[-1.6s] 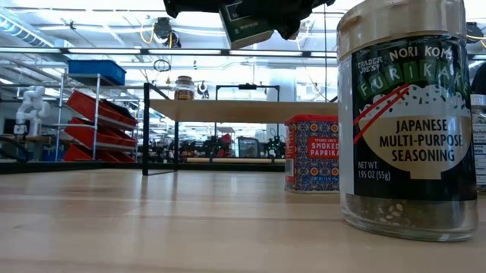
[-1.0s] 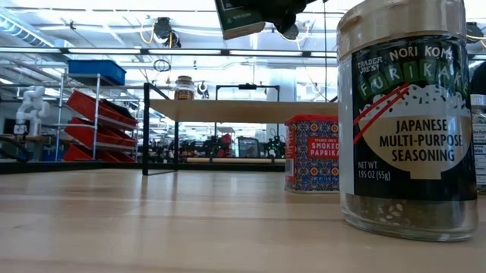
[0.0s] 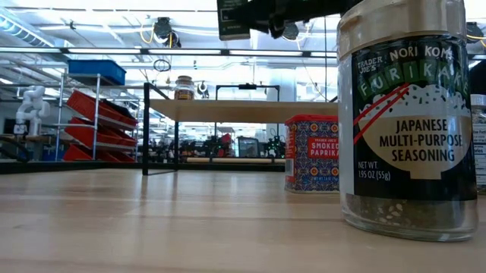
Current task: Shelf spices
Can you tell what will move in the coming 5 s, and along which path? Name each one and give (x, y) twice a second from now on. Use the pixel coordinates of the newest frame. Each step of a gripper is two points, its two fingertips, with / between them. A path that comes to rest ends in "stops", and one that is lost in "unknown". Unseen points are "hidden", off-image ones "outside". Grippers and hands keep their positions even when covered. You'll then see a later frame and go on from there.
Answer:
green black pepper tin: (234, 16) (234, 40) (233, 65) (235, 77) (238, 83) (241, 86) stops
robot's right gripper: (229, 16)/(231, 20) (233, 38)/(234, 43) (225, 65)/(227, 69) (232, 81)/(234, 83) (234, 85)/(236, 88) (236, 88)/(238, 92) (246, 76)/(248, 81) (249, 74)/(250, 80) (251, 77)/(252, 82) (253, 80)/(254, 84) (278, 61)/(277, 68)

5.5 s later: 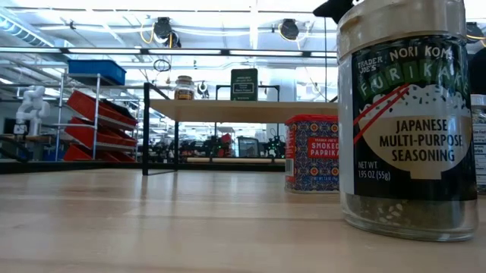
robot's left gripper: outside (201, 15)/(211, 8) (218, 49)/(226, 43) (224, 50)/(231, 42) stops
robot's right gripper: outside/(313, 15) (319, 7)/(311, 23) (283, 34)/(284, 40) (259, 54)/(262, 61) (251, 66)/(254, 72) (252, 67)/(255, 73) (250, 68)/(252, 73) (251, 69)/(252, 73) (253, 70)/(253, 73) (255, 71)/(255, 74) (260, 69)/(260, 73)

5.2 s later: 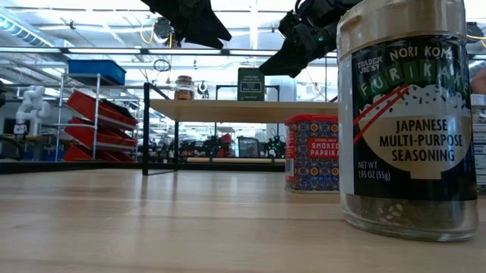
red smoked paprika tin: (315, 154) (315, 154) (315, 154) (315, 154) (315, 154) (315, 154) (316, 154) (316, 154) (314, 144) (300, 96) (272, 44)
robot's left gripper: (223, 47)/(230, 39) (223, 47)/(230, 39) (224, 44)/(231, 36) (239, 30)/(235, 3) (266, 98)/(279, 84) (283, 127)/(304, 121) (294, 141)/(317, 137) (301, 135)/(319, 130) (301, 130)/(315, 126) (288, 87)/(297, 78) (262, 32)/(269, 21)
robot's right gripper: (260, 69)/(260, 73) (257, 59)/(257, 65) (278, 17)/(275, 27) outside outside/(354, 11) outside/(354, 22) outside/(354, 22) outside/(354, 22) outside/(357, 26) (379, 3)/(359, 30) (374, 11)/(357, 34)

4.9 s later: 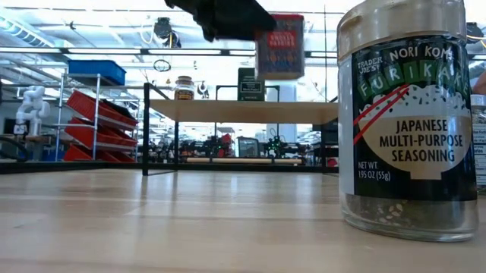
red smoked paprika tin: (279, 47) (243, 34) (223, 51) (218, 64) (228, 61) (238, 77) (239, 78) (241, 83) (243, 90) stops
robot's left gripper: (268, 39)/(275, 28) (235, 25)/(240, 19) (216, 40)/(220, 37) (210, 54)/(213, 52) (220, 52)/(224, 47) (230, 68)/(233, 65) (230, 70)/(231, 66) (234, 77)/(235, 72) (235, 84)/(237, 80) stops
robot's right gripper: (374, 13)/(357, 36) (374, 7)/(356, 31) (374, 7)/(356, 30) (374, 7)/(356, 30) (374, 6)/(356, 29) outside/(351, 23) stops

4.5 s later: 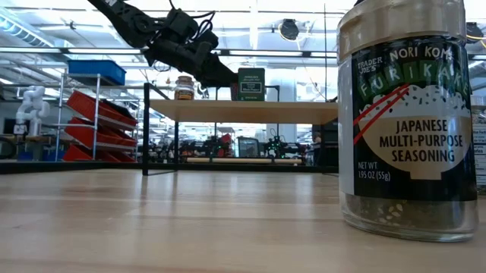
robot's left gripper: (236, 83)/(237, 78) (237, 83)/(238, 77) (241, 92)/(242, 87) (239, 88)/(240, 82) (240, 89)/(242, 83) (240, 89)/(242, 83) (235, 77)/(236, 69) (218, 47)/(218, 39) outside outside outside
robot's right gripper: outside/(350, 22) outside/(350, 22) outside/(350, 22) outside/(350, 22) outside/(350, 22) outside/(350, 22) outside/(350, 22) (369, 4)/(352, 27) (397, 8)/(378, 42) (381, 58)/(362, 81) (383, 85)/(363, 103)

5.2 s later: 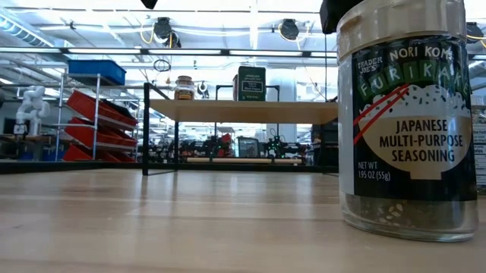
yellow spice bottle with blue label: hidden hidden hidden hidden (326, 39) (314, 38) (305, 60) (302, 76) (300, 80) (299, 84) (298, 85)
robot's left gripper: outside outside outside outside outside outside outside (191, 14)/outside (194, 20)/(193, 4) stops
robot's right gripper: (383, 88)/(363, 106) (389, 118)/(366, 129) (386, 126)/(369, 133) (383, 122)/(369, 128) (350, 35)/(338, 53) (323, 16)/(316, 28) (314, 48)/(310, 53) (306, 77)/(301, 79) (305, 76)/(300, 79) stops

